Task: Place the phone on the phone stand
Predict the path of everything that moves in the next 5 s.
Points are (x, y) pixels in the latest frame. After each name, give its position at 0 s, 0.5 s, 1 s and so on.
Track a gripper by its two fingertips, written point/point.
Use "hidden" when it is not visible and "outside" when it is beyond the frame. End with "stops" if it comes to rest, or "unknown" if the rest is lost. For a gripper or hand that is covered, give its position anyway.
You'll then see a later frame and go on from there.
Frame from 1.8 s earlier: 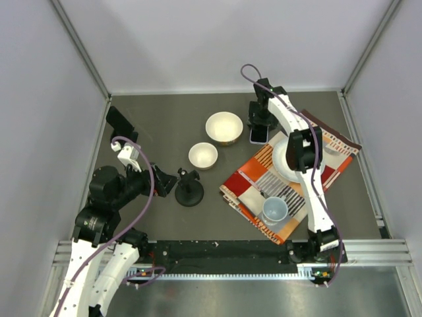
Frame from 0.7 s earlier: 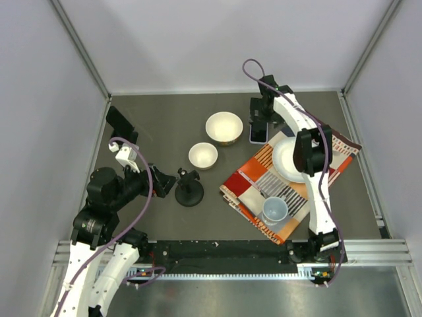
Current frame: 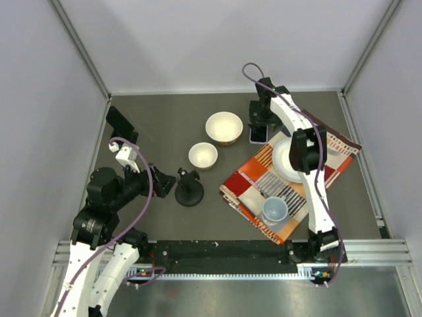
phone with lavender case: (259, 129) (259, 129) (258, 129) (258, 129) (258, 129) (259, 128) (259, 124) (260, 118) (258, 113) (238, 120) (234, 127)
robot's left gripper: (159, 173)/(177, 176) (159, 173)/(177, 176) (159, 173)/(177, 176) (160, 174)/(178, 177) (160, 174)/(178, 177) (160, 174)/(178, 177) (160, 174)/(178, 177) (160, 172)/(178, 176) (179, 153)/(190, 159) (207, 136)/(222, 152) (215, 136)/(229, 148)
robot's right gripper: (252, 129)/(272, 131) (249, 130)/(268, 132) (249, 132)/(267, 134) (252, 133)/(265, 134) (252, 132)/(265, 133) (252, 129)/(265, 131) (253, 127)/(266, 130) (254, 119)/(266, 121) (252, 118)/(263, 115) (228, 124)/(238, 126) (227, 130)/(237, 136)

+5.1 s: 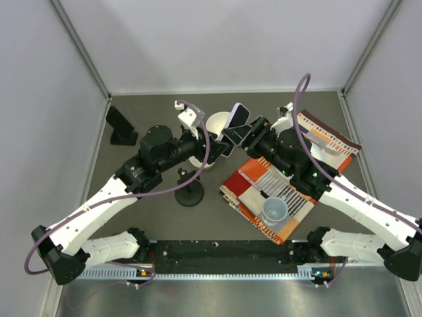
phone with lavender case: (233, 129) (227, 146) (221, 162) (218, 169) (215, 170) (216, 168) (216, 168) (225, 155) (249, 147) (239, 161) (229, 186)
robot's left gripper: (217, 136)/(228, 144) (224, 139)/(225, 140) (209, 165)/(209, 166) (206, 175)/(207, 176) (203, 174)/(204, 176) (205, 173)/(206, 175) (206, 173)/(206, 174) (179, 156)/(194, 164) (180, 181)/(190, 184) (184, 183)/(186, 184) (185, 189)/(188, 193)
robot's right gripper: (225, 131)/(235, 138) (225, 131)/(234, 140) (240, 158)/(242, 141) (231, 166)/(228, 159) (220, 169)/(218, 161) (219, 166)/(217, 161) (219, 162)/(218, 160) (234, 145)/(234, 144) (254, 144)/(255, 142) (241, 157)/(241, 156) (231, 183)/(231, 181)

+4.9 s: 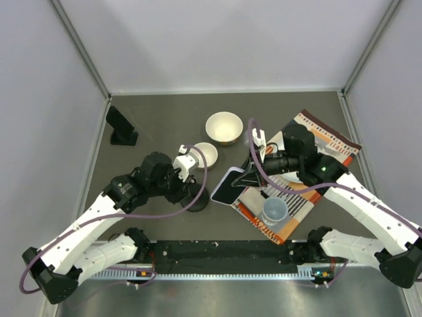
phone with lavender case: (230, 186) (217, 192) (195, 188) (207, 188) (210, 191) (199, 189) (195, 188) (196, 186) (195, 188) (189, 192) (187, 193)
black round-base phone stand: (194, 193) (193, 194) (193, 194) (193, 194) (188, 192) (189, 192) (189, 192) (191, 190) (196, 190) (203, 193) (205, 194)
robot's left gripper: (185, 190)/(188, 193) (167, 175)/(181, 184) (153, 175)/(162, 177) (173, 190)/(185, 192) (172, 187)/(176, 187) (163, 185)/(172, 185) (168, 184)/(173, 184) (172, 181)/(174, 181) (181, 179)/(182, 180) (187, 183)/(188, 184) (187, 184)/(188, 185)
robot's right gripper: (231, 182)/(231, 180) (218, 188)/(218, 186) (192, 186)/(191, 184) (204, 186)/(204, 184) (212, 189)/(211, 187) (198, 187)/(198, 185) (195, 186)/(195, 184) (193, 185)/(193, 183) (197, 187)/(196, 185) (186, 195)/(186, 193) (185, 193)/(184, 192)

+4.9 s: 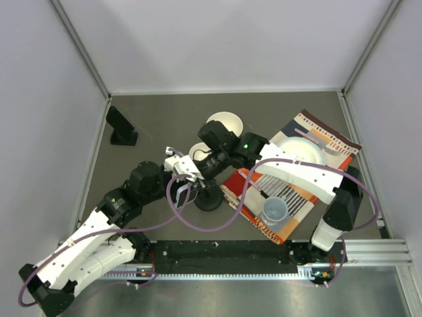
phone with lavender case: (187, 193) (187, 193) (189, 192) (190, 188) (185, 184) (187, 179) (194, 177) (202, 175) (202, 171) (200, 169) (199, 168)
black round-base phone stand: (205, 194) (204, 194) (202, 195) (197, 194) (189, 190) (193, 187) (201, 184) (209, 180) stops
robot's left gripper: (187, 184)/(188, 185) (187, 184)/(188, 186) (185, 184)/(186, 185) (179, 182)/(180, 183) (170, 178)/(171, 179) (168, 181)/(169, 181) (157, 181)/(157, 181) (161, 181)/(166, 181) (173, 179)/(181, 181) stops
robot's right gripper: (185, 194)/(184, 192) (186, 194)/(186, 193) (189, 193)/(188, 191) (189, 188)/(189, 186) (189, 179)/(190, 177) (185, 179)/(187, 177) (198, 167)/(199, 166) (201, 171)/(202, 170) (203, 171)/(210, 164) (202, 178)/(212, 169) (204, 170)/(205, 169)

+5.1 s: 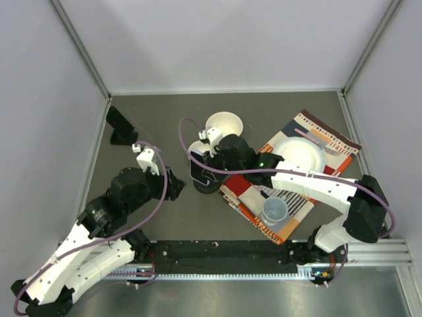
phone with lavender case: (200, 168) (201, 190) (204, 193) (206, 192) (201, 190) (201, 188) stops
black round-base phone stand: (207, 178) (201, 200) stops
robot's left gripper: (172, 179)/(185, 182) (178, 182)/(191, 189) (191, 191)/(199, 197) (196, 194)/(200, 198) (190, 190)/(195, 194) (192, 190)/(196, 194) (190, 192)/(201, 197) (194, 192)/(197, 193) (187, 189)/(197, 194) (184, 169)/(198, 177) (198, 179)/(198, 179)
robot's right gripper: (204, 171)/(206, 169) (206, 191)/(206, 188) (207, 192)/(207, 189) (208, 190)/(208, 187) (203, 188)/(203, 184) (201, 195)/(200, 186) (202, 190)/(201, 187) (202, 188)/(201, 185) (202, 189)/(201, 186) stops

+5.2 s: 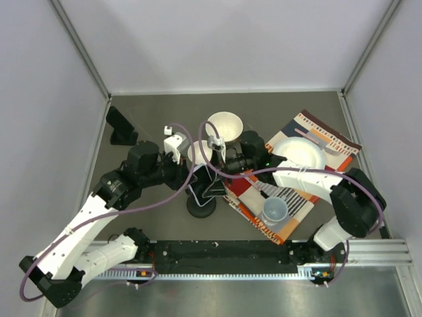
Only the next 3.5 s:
phone with lavender case: (202, 185) (142, 177) (126, 154) (118, 144) (118, 136) stops
black round-base phone stand: (201, 200) (137, 196) (130, 174) (123, 167) (122, 159) (120, 156) stops
robot's left gripper: (194, 176)/(194, 177) (139, 170)/(140, 170) (116, 144)/(117, 143) (110, 139)/(111, 139) (111, 130)/(112, 130) (109, 126)/(111, 126) (94, 123)/(109, 120) (94, 124)/(116, 115)
robot's right gripper: (202, 195)/(201, 179) (213, 180)/(218, 161) (228, 200)/(232, 180) (230, 203)/(234, 183) (231, 206)/(234, 185) (231, 206)/(233, 186) (230, 207)/(233, 187) (232, 198)/(241, 181)

